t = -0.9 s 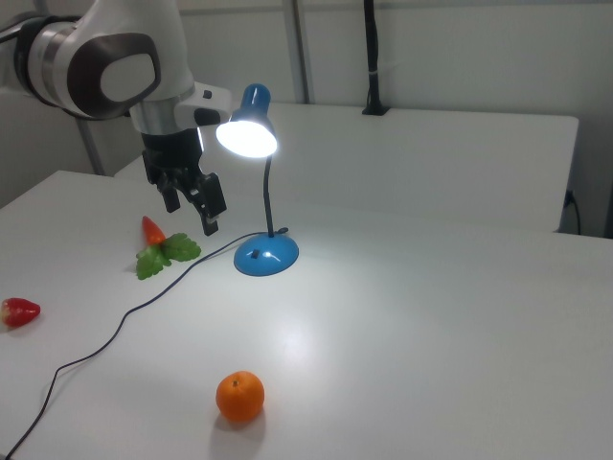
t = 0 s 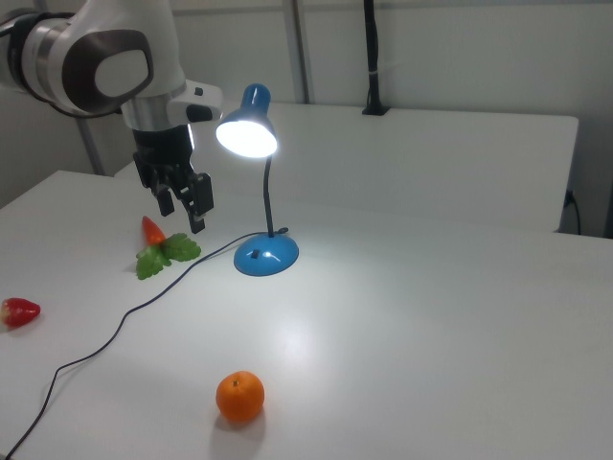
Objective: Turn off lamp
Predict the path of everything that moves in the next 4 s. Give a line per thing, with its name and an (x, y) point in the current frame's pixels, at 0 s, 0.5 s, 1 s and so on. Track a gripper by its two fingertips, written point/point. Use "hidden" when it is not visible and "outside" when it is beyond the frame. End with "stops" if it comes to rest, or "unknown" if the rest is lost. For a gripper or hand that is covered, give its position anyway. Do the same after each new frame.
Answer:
robot gripper: (167, 214)/(197, 231) (186, 223)/(207, 234) (205, 232)/(217, 236) (224, 240)/(227, 240) (239, 249)/(243, 248) (252, 256)/(256, 255) (250, 258)/(254, 257) (247, 259)/(252, 258) (233, 252)/(238, 251)

